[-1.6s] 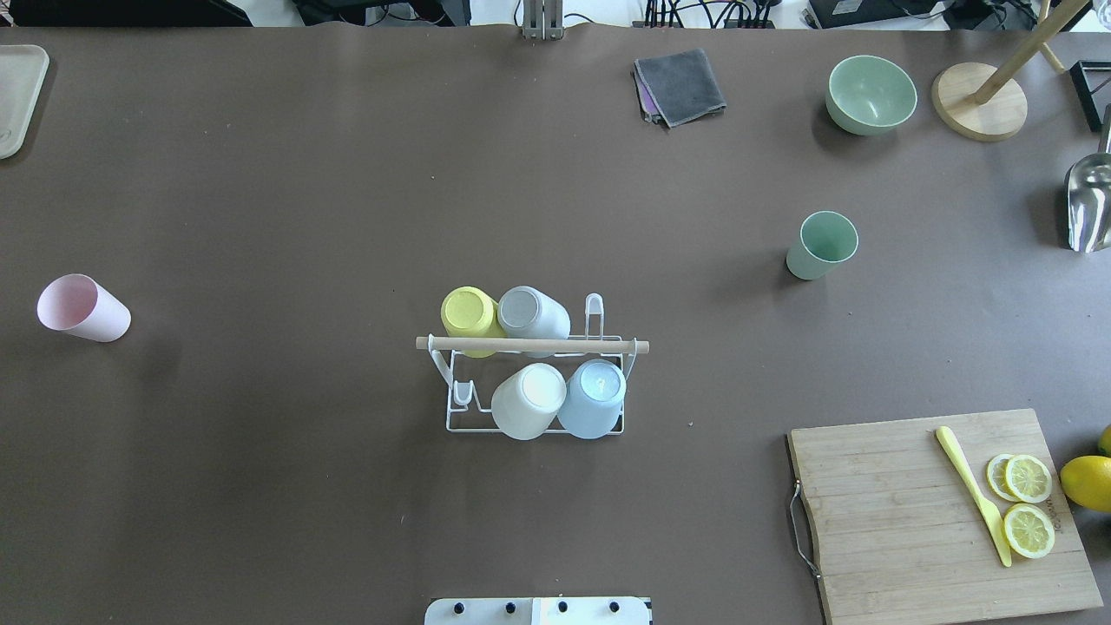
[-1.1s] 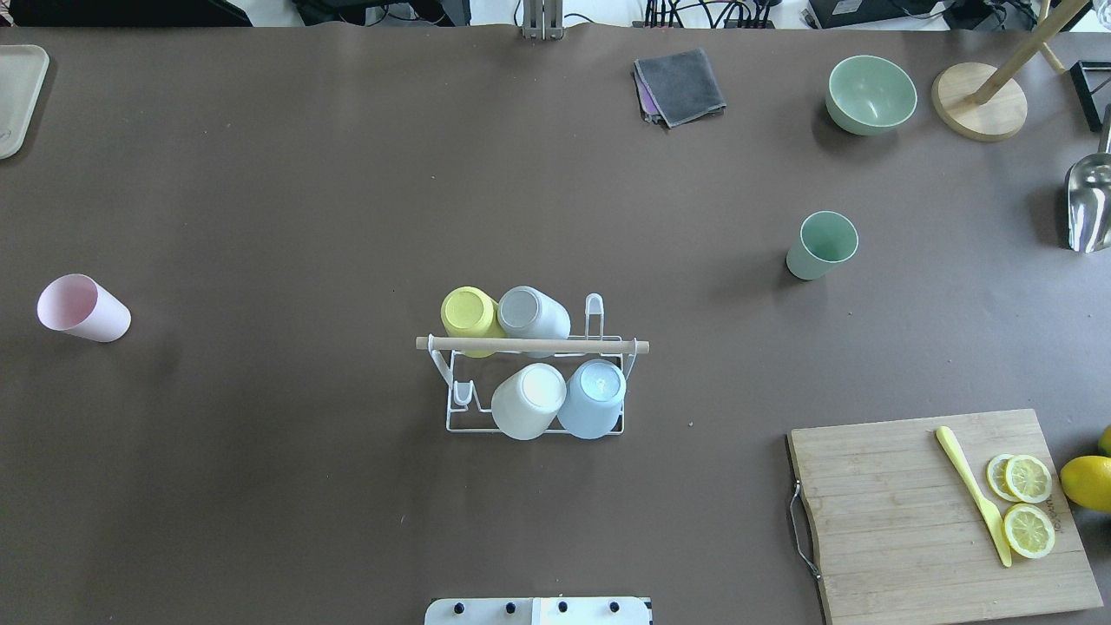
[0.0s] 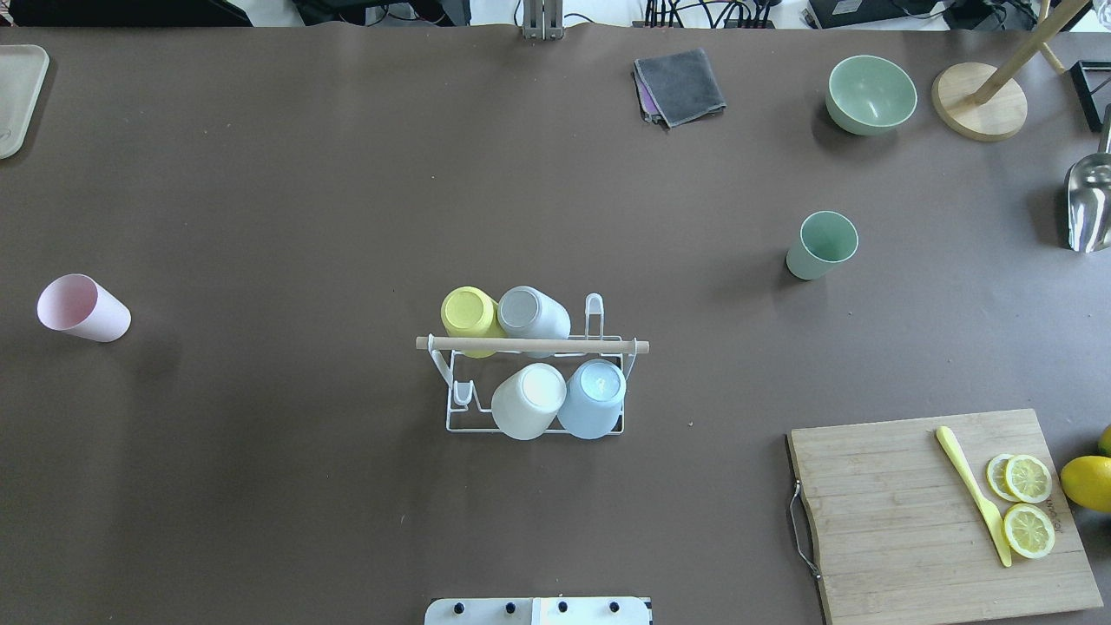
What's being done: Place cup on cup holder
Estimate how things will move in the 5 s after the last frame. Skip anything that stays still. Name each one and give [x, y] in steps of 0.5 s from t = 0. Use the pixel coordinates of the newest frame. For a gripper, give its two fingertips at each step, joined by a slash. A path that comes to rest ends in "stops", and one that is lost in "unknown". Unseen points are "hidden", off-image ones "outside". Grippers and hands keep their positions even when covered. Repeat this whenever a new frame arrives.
robot's left gripper: outside outside outside outside outside/[8, 197] outside/[56, 226] [47, 214]/[101, 247] [54, 234]/[99, 268] [72, 250]/[107, 290] [74, 255]/[104, 299] [82, 268]/[109, 313]
robot's right gripper: outside outside outside outside outside outside outside outside [1011, 192]/[1078, 193] [878, 191]/[943, 190] [807, 164]/[870, 159]

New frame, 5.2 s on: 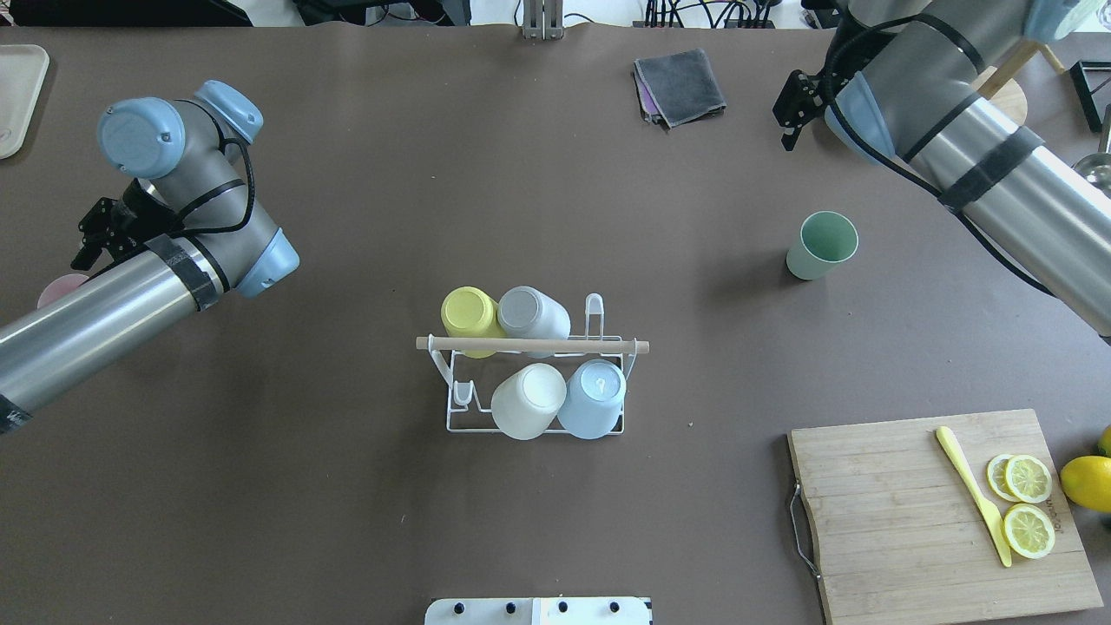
pink cup: [83, 307] [83, 307] [83, 307] [83, 307] [83, 307] [84, 307] [87, 307] [90, 307] hidden hidden [169, 304]
robot's left gripper: [78, 269]/[105, 315] [74, 278]/[100, 325] [69, 281]/[92, 329] [62, 281]/[83, 331] [54, 283]/[74, 332] [52, 286]/[72, 335] [54, 290]/[73, 337] [63, 296]/[78, 332] [104, 287]/[131, 323] [118, 301]/[156, 334] [138, 307]/[183, 334]
robot's right gripper: [788, 149]/[851, 142] [771, 169]/[828, 156] [771, 191]/[824, 175] [769, 195]/[822, 178] [773, 205]/[824, 186] [774, 231]/[825, 212] [778, 242]/[829, 223] [779, 249]/[830, 229] [780, 257]/[831, 236] [782, 268]/[832, 246] [794, 272]/[833, 255]

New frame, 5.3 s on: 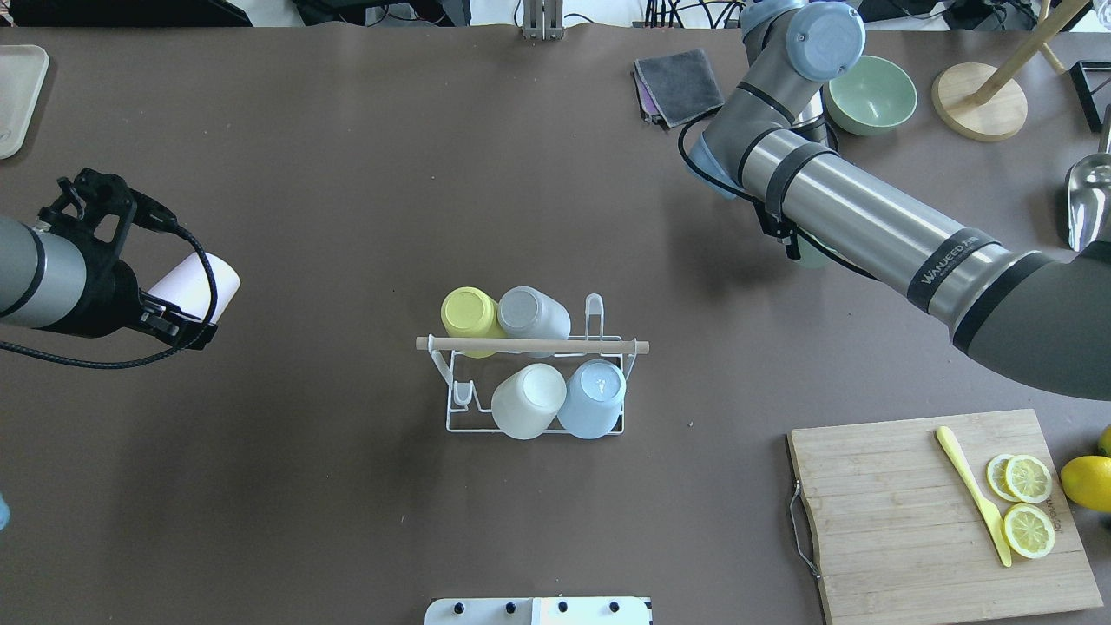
pink cup: [191, 293] [226, 255] [268, 247] [312, 277] [346, 319] [369, 360] [387, 376] [407, 366] [428, 353] [437, 355] [443, 360]
mint green cup: [823, 233] [825, 161] [786, 113] [751, 107] [726, 109] [698, 129] [669, 135] [646, 148] [624, 188] [583, 210] [561, 221]
robot's left gripper: [165, 305]/[211, 329] [205, 265]/[251, 294] [255, 250]/[302, 282] [297, 275]/[349, 304] [336, 312]/[392, 338] [354, 358]/[411, 382] [370, 375]/[427, 398] [387, 355]/[443, 377] [411, 347]/[466, 367] [419, 351]/[473, 371] [425, 356]/[479, 376]
robot's right gripper: [797, 259]/[835, 243] [800, 189]/[839, 173] [752, 139]/[791, 122] [709, 124]/[747, 107] [686, 118]/[719, 98] [656, 146]/[688, 126] [624, 141]/[656, 116] [601, 147]/[630, 117] [592, 200]/[616, 164] [549, 221]/[571, 181] [526, 234]/[548, 193]

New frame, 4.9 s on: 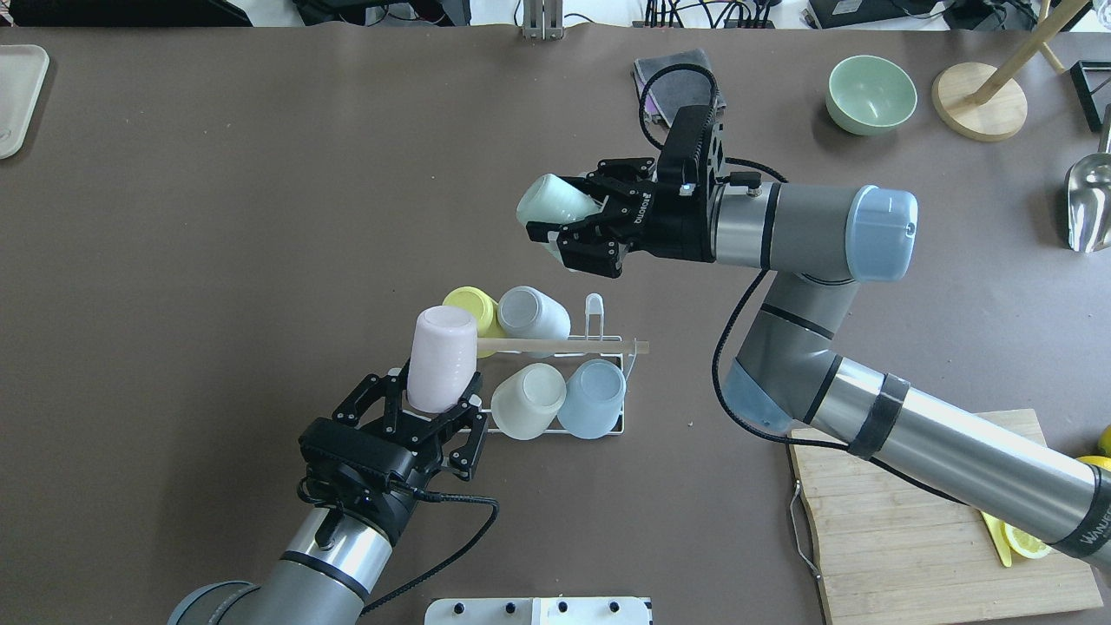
pink cup: [443, 359] [447, 362] [452, 364] [457, 375] [464, 404] stops
mint green cup: [561, 217] [563, 237] [566, 258] [570, 274] [580, 282] [589, 307] [592, 318] stops
robot's left gripper: [424, 355]/[477, 375] [434, 359]/[487, 379] [436, 361]/[488, 381] [434, 362]/[487, 383] [420, 365]/[494, 391] [415, 357]/[489, 383] [385, 319]/[460, 346] [348, 249]/[421, 276] [265, 195]/[336, 219] [115, 175]/[191, 182] outside/[74, 190]
robot's right gripper: [528, 228]/[550, 187] [527, 259]/[547, 218] [529, 279]/[547, 239] [542, 285]/[559, 245] [551, 289]/[567, 249] [562, 286]/[584, 231] [590, 240]/[614, 187] [644, 153]/[677, 111] [679, 140]/[725, 112] [741, 161]/[804, 142] [876, 200]/[946, 179]

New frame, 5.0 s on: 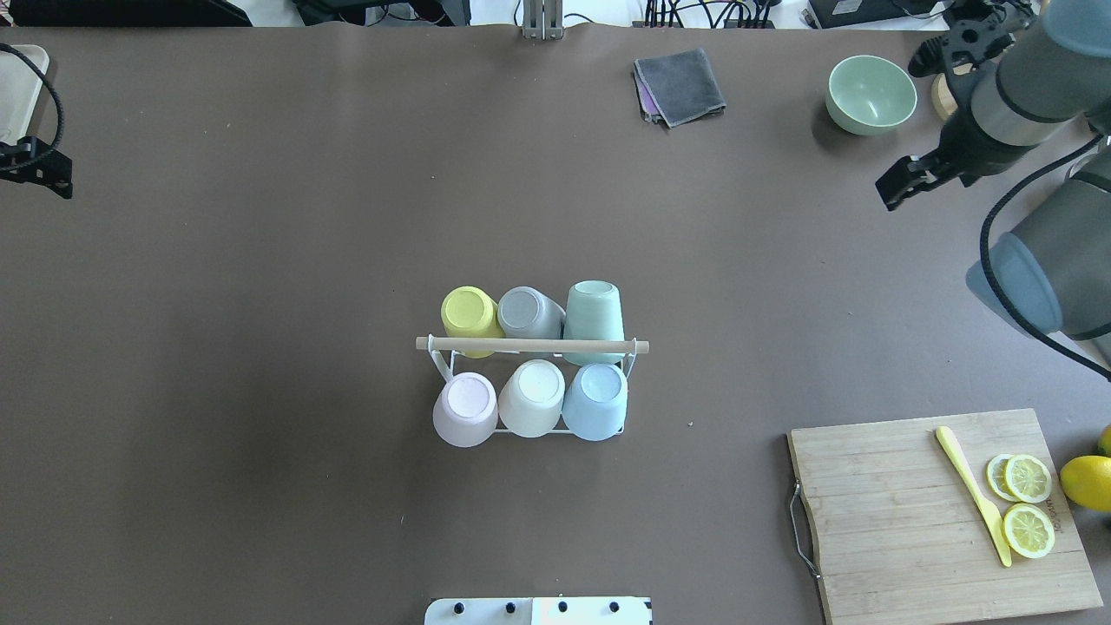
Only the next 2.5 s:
robot's left gripper: outside/[63, 190] outside outside outside outside outside
robot's right gripper: [892, 204]/[962, 182] [1048, 232]/outside outside outside outside outside

